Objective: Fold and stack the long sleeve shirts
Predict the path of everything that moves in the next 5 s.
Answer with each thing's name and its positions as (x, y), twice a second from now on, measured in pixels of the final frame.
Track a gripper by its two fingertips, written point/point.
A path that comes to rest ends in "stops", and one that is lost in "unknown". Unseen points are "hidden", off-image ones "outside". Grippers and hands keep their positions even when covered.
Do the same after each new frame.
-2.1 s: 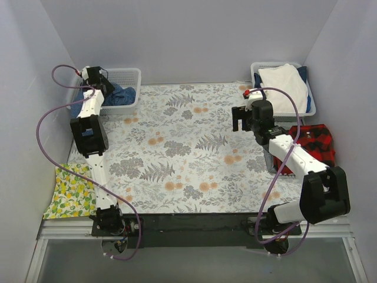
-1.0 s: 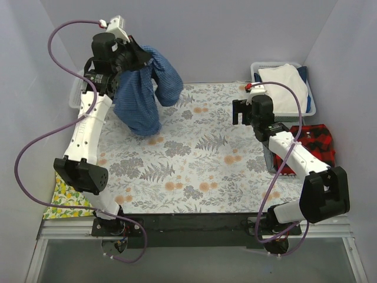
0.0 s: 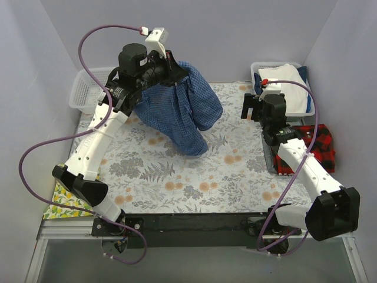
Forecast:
blue checked long sleeve shirt: (178, 107) (180, 102) (167, 100) (175, 117) (194, 150) (190, 149) stops
folded lemon print garment: (72, 192) (72, 192) (72, 192) (72, 192) (72, 192) (72, 192) (72, 192) (72, 192) (74, 189) (90, 158) (93, 143)
robot's left gripper: (187, 72)/(188, 72) (182, 58)/(183, 58) (139, 44)/(140, 44) (195, 82)/(196, 82) (166, 123)/(181, 121) (126, 173)/(141, 160) (102, 172)/(112, 156) (91, 170)/(100, 155) (93, 174)/(101, 160) (108, 144)/(117, 133) (110, 126)/(119, 116)
robot's right gripper: (246, 106)/(267, 106) (245, 106)/(266, 106) (242, 107)/(262, 106) (239, 109)/(259, 108) (224, 108)/(242, 104) (200, 140)/(213, 133) (196, 144)/(209, 136) (196, 144)/(208, 137) (196, 142)/(208, 135) (198, 143)/(210, 135) (199, 142)/(212, 134)

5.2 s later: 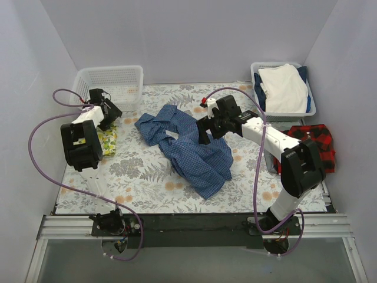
blue checked long sleeve shirt: (190, 149) (190, 149) (191, 149) (193, 150) (193, 149) (204, 111) (191, 106) (189, 131) (190, 137) (191, 137) (192, 133)
robot's left gripper: (110, 127)/(120, 117) (121, 114)/(135, 104) (142, 145)/(156, 137) (149, 133)/(151, 132) (145, 115)/(146, 115) (123, 70)/(125, 70) (108, 66)/(110, 65) (124, 135)/(125, 134) (124, 128)/(125, 128) stops
robot's right gripper: (199, 141)/(212, 133) (199, 141)/(212, 133) (201, 154)/(214, 147) (207, 158)/(221, 150) (223, 166)/(223, 166) (257, 114)/(257, 114) (238, 109)/(244, 107) (233, 150)/(244, 148) (212, 110)/(223, 108) (195, 108)/(204, 107) (194, 114)/(194, 114)

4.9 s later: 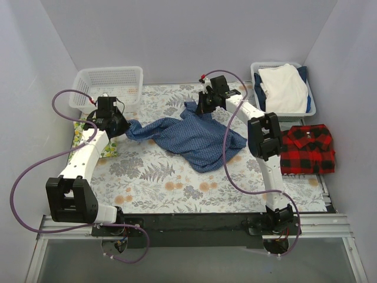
blue checked long sleeve shirt: (191, 137) (198, 114) (206, 91) (211, 78) (205, 125) (199, 167) (199, 167) (199, 167) (200, 159) (203, 127) (206, 81)
robot's left gripper: (127, 127)/(128, 127) (121, 108)/(122, 107) (100, 40)/(101, 39) (85, 16)/(86, 15) (116, 72)/(117, 71) (124, 112)/(125, 111) (125, 116)/(126, 115) (126, 115)/(127, 115) (122, 106)/(123, 106) (96, 43)/(97, 42) outside
robot's right gripper: (196, 113)/(196, 113) (211, 76)/(211, 76) (252, 34)/(252, 34) (343, 2)/(343, 2) (254, 52)/(254, 52) (220, 97)/(238, 93) (229, 162)/(239, 160) (226, 161)/(233, 160) (236, 148)/(236, 148) (260, 77)/(260, 77) (298, 32)/(298, 32)

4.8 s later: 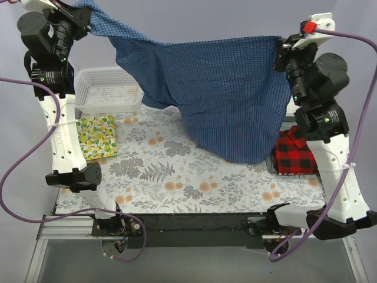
blue checked long sleeve shirt: (210, 87) (199, 69) (165, 109) (179, 129) (193, 144) (196, 144) (197, 144) (195, 142) (191, 136) stops
robot's left gripper: (86, 7)/(88, 7) outside outside (117, 30)/(118, 30) (149, 57)/(159, 53) (134, 76)/(148, 69) (157, 139)/(170, 134) (146, 147)/(159, 142) (136, 142)/(150, 136) (126, 154)/(143, 145) (134, 182)/(146, 173)
robot's right gripper: (280, 38)/(280, 38) (335, 35)/(335, 35) (316, 18)/(316, 18) (247, 51)/(247, 51) (235, 70)/(246, 69) (238, 78)/(258, 78) (226, 148)/(242, 145) (218, 155)/(234, 152) (213, 144)/(228, 141) (228, 158)/(246, 154) (239, 175)/(258, 175)

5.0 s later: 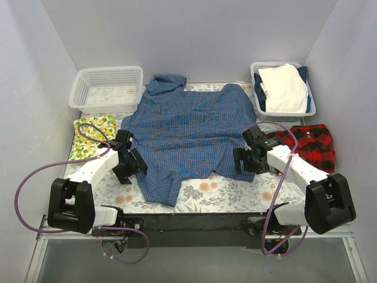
blue checked long sleeve shirt: (191, 135) (191, 135) (190, 137) (190, 140) (191, 143) (191, 143) (191, 143) (190, 134) (188, 126) stops
robot's left gripper: (131, 182)/(145, 173) (141, 181)/(146, 177) (140, 181)/(142, 180) (132, 180)/(133, 180) (132, 185)/(134, 184) (133, 185)/(135, 184) (132, 184)/(133, 183) (130, 160)/(131, 159) (133, 133)/(134, 133) (131, 128)/(139, 122) (129, 135)/(137, 131)
robot's right gripper: (238, 174)/(256, 173) (241, 176)/(256, 179) (252, 177)/(252, 177) (254, 175)/(261, 176) (245, 183)/(259, 186) (250, 189)/(262, 193) (255, 187)/(255, 187) (258, 161)/(258, 161) (254, 138)/(254, 138) (248, 128)/(258, 132) (234, 130)/(240, 131)

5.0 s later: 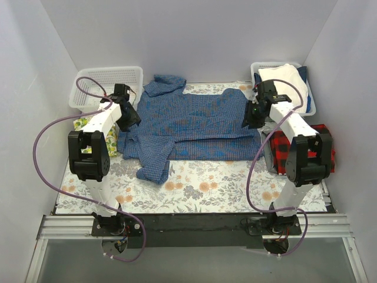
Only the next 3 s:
robot's left gripper: (129, 130)/(137, 126) (130, 146)/(138, 141) (131, 145)/(139, 140) (131, 144)/(138, 138) stops
robot's right gripper: (242, 126)/(248, 128) (186, 158)/(193, 152) (167, 182)/(169, 172) (153, 185)/(156, 175) (159, 162)/(159, 162) (159, 172)/(162, 164) (155, 186)/(158, 177)

